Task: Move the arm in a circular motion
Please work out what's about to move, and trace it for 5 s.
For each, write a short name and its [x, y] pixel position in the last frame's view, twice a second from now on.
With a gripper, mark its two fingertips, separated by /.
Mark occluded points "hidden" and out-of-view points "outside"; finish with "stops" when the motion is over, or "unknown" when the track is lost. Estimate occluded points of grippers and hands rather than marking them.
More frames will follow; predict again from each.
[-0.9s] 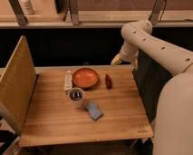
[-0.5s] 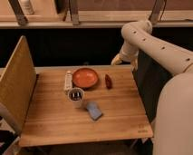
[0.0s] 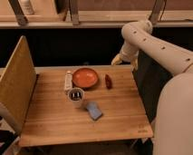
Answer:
robot's right gripper: [113, 67]/[134, 69] [114, 67]/[134, 69] [114, 67]/[134, 69] [105, 60]/[125, 59] [84, 60]/[103, 56] [71, 72]/[90, 65] [84, 83]/[104, 75] [98, 70]/[119, 65] [82, 65]/[101, 58] [73, 77]/[92, 68] [96, 82]/[117, 75]

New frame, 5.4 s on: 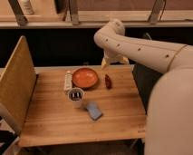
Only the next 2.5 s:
robot's right gripper: [105, 70]/[126, 65] [83, 64]/[102, 57] [65, 74]/[83, 63] [86, 85]/[107, 76] [111, 75]/[133, 71] [87, 67]/[106, 60]

